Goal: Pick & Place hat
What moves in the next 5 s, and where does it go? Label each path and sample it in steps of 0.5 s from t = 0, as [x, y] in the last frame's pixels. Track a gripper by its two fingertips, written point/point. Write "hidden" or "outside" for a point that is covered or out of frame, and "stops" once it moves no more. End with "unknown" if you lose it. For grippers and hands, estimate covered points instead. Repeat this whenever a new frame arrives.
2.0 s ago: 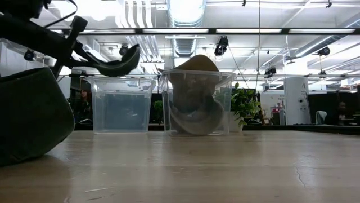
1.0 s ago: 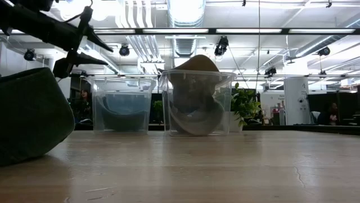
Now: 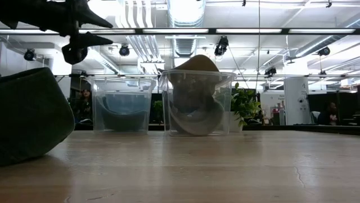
dark green cap: [30, 116] [30, 116] [30, 116] [30, 116] [31, 116] [32, 118] [46, 110] [74, 66] [91, 29] [102, 38] [112, 47]
robot's left gripper: [107, 36]/[107, 23] [86, 41]/[86, 24] [43, 19]/outside outside outside outside outside outside [65, 5]/[65, 4] [90, 18]/[90, 18] [89, 33]/[90, 33]
robot's right gripper: outside outside/[171, 13] [188, 25]/[182, 40] [187, 25]/[180, 39] [192, 32]/[183, 44] [197, 43]/[188, 54] [194, 38]/[185, 50] [193, 37]/[185, 50] [192, 36]/[184, 49] [190, 33]/[183, 46] [190, 33]/[183, 47]

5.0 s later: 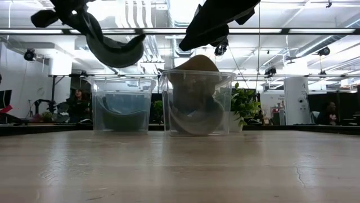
dark green cap: [112, 47] [120, 69] [118, 100] [117, 106] stops
beige cap: hidden hidden hidden hidden hidden hidden hidden hidden hidden [11, 133] [54, 131]
robot's left gripper: [89, 33]/[90, 33] [99, 51]/[100, 50] [102, 50]/[107, 48] [105, 36]/[111, 31] [101, 30]/[106, 23] [48, 37]/[51, 29] outside outside outside [24, 134]/[24, 134] [148, 111]/[148, 111]
robot's right gripper: [190, 33]/[183, 47] [190, 33]/[183, 46] [193, 40]/[186, 53] [193, 40]/[186, 52] [195, 32]/[187, 47] [196, 31]/[188, 47] [204, 46]/[195, 59] [209, 52]/[199, 65] [209, 51]/[199, 64] [213, 48]/[202, 62] [245, 36]/[224, 56]

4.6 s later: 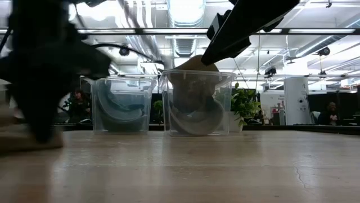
beige cap: [11, 133] [64, 130] [95, 129] [102, 130] [102, 130] [102, 130] [101, 130] [100, 130] [98, 130] [97, 130] [94, 128]
robot's left gripper: [56, 130]/[56, 130] [160, 107]/[161, 106] [175, 91]/[182, 84] [177, 76]/[188, 61] outside outside outside outside outside stops
robot's right gripper: [217, 46]/[205, 61] [253, 32]/[229, 53] [265, 23]/[237, 49] [260, 20]/[240, 52] outside/[204, 36] outside/[160, 34] [147, 80]/[171, 114] [146, 98]/[163, 121] [158, 114]/[177, 134] [147, 105]/[162, 122] [144, 127]/[156, 141]

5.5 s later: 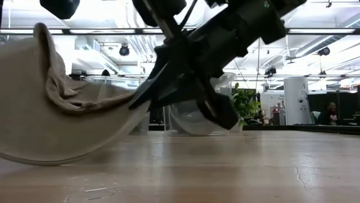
beige cap: [59, 104] [110, 59] [183, 1] [194, 14] [199, 55] [196, 93] [193, 96] [199, 92] [198, 94] [199, 89] [204, 70]
tan cap: [193, 84] [193, 84] [193, 84] [193, 84] [194, 91] [192, 99] [188, 100] [194, 100] [190, 100] [189, 100] [197, 98]
beige cap: [197, 117] [197, 117] [197, 117] [197, 117] [197, 119] [193, 121] [190, 121] [197, 122] [193, 122] [192, 122] [199, 122]
robot's right gripper: [133, 108]/[134, 109] [176, 56]/[176, 57] outside/[208, 0] [222, 8]/[222, 8] [209, 47]/[209, 47] [211, 82]/[211, 82] [204, 86]/[206, 87] [198, 54]/[209, 62] [202, 62]/[213, 70] [206, 61]/[215, 69] [212, 48]/[212, 48]

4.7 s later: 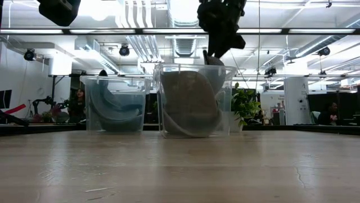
beige cap: [200, 86] [205, 76] [202, 87] [198, 92] [204, 92] [213, 92] stops
tan cap: [189, 100] [196, 99] [187, 101] [175, 101] [180, 99] [188, 98] [191, 101] stops
beige cap: [192, 122] [199, 122] [193, 122] [184, 122] [187, 121] [195, 121] [199, 123] stops
clear plastic bin: [195, 101] [198, 100] [193, 100] [187, 99] [192, 97] [199, 96] [200, 99] stops
robot's right gripper: [209, 57]/[214, 61] [209, 36]/[209, 36] [210, 62]/[210, 62] [211, 68]/[213, 71] [214, 63]/[225, 72] [226, 58]/[230, 62] [224, 48]/[225, 48] [220, 6]/[220, 6] [258, 19]/[258, 19] [268, 39]/[268, 39] [280, 44]/[280, 44]

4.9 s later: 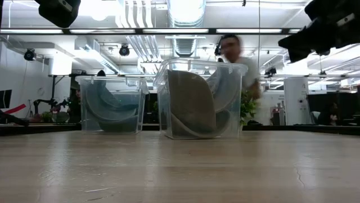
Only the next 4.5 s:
robot's left gripper: outside outside outside [83, 12]/outside [80, 20]/[62, 6] [80, 23]/[63, 7] stops
robot's right gripper: [279, 43]/[278, 43] [282, 59]/[282, 59] [281, 61]/[281, 61] [283, 71]/[283, 71] stops

